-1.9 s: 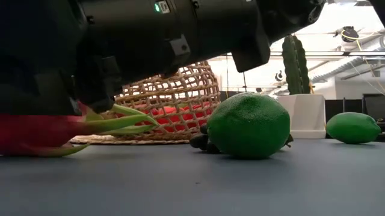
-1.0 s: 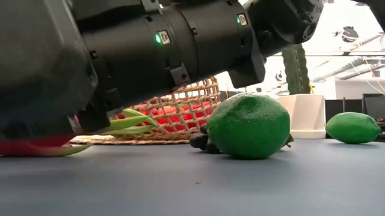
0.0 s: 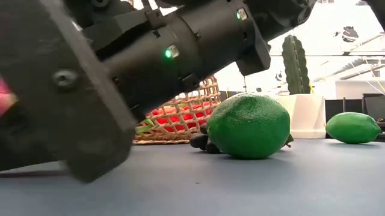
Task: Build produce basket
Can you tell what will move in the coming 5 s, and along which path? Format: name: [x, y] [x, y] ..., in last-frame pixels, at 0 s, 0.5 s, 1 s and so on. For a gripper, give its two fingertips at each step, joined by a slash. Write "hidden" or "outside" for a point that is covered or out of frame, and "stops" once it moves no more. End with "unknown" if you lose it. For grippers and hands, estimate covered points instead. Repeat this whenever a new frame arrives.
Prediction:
green pear: hidden [33, 49] [56, 48] [78, 47] [75, 51] [71, 57] [70, 57] [70, 57] [69, 58] [104, 83] [177, 117]
robot's left gripper: outside outside outside [138, 51]/[128, 27] [130, 71]/[123, 54] [130, 68]/[124, 54] [129, 69]/[123, 54] [129, 69]/[123, 54] [128, 69]/[120, 55] [136, 59]/[130, 42] [154, 24]/outside
robot's right gripper: outside [75, 75]/[76, 75] [148, 55]/[148, 55] [152, 52]/[152, 51] [148, 47]/[148, 47] [142, 34]/[142, 34] [142, 34]/[142, 34] [142, 34]/[142, 34] [139, 30]/[140, 29] outside outside

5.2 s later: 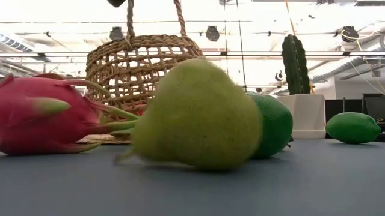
green pear: [196, 116] [187, 117] [187, 117] [188, 117] [190, 115] [188, 65] hidden hidden [150, 1] hidden hidden
robot's left gripper: outside [118, 42]/[92, 11] [118, 142]/[95, 151] [132, 158]/[126, 164] [131, 160]/[130, 161] [135, 107]/[135, 107] outside outside [134, 6]/[134, 7] outside outside
robot's right gripper: outside outside outside/[252, 2] outside outside outside outside outside outside/[255, 19] outside/[258, 25] outside/[258, 25]

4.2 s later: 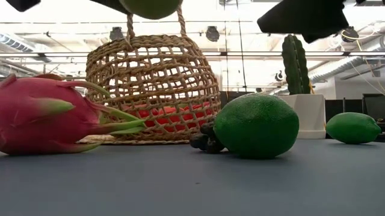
green pear: [150, 1] hidden hidden hidden hidden hidden hidden hidden hidden [140, 1] [142, 23]
robot's left gripper: [135, 8]/[135, 9] outside outside outside outside outside outside outside outside outside [117, 36]/[117, 36]

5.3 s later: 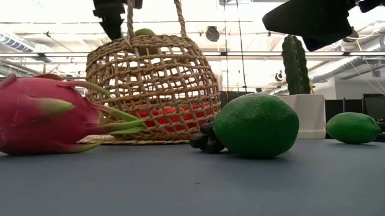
green pear: [144, 44] [136, 68] [128, 93] [122, 113] stops
robot's left gripper: [119, 49]/[119, 49] [118, 64]/[118, 64] [113, 70]/[114, 71] [119, 59]/[120, 59] [120, 3]/[121, 2] outside outside outside stops
robot's right gripper: outside/[260, 17] outside/[260, 17] outside/[267, 13] outside/[267, 15] outside/[254, 4] [250, 6]/[247, 24] [209, 6]/[212, 28] [123, 44]/[134, 53] [124, 91]/[129, 91] [119, 122]/[123, 114] [125, 123]/[126, 119]

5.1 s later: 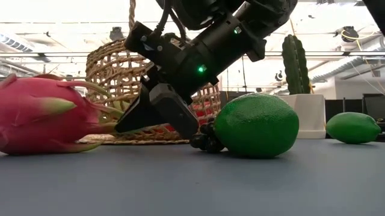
pink dragon fruit: [57, 115] [46, 101] [54, 62] [103, 16] hidden hidden hidden hidden hidden hidden hidden
robot's right gripper: [124, 123]/[125, 121] [116, 100]/[116, 100] [111, 26]/[111, 26] outside outside outside outside outside outside outside outside

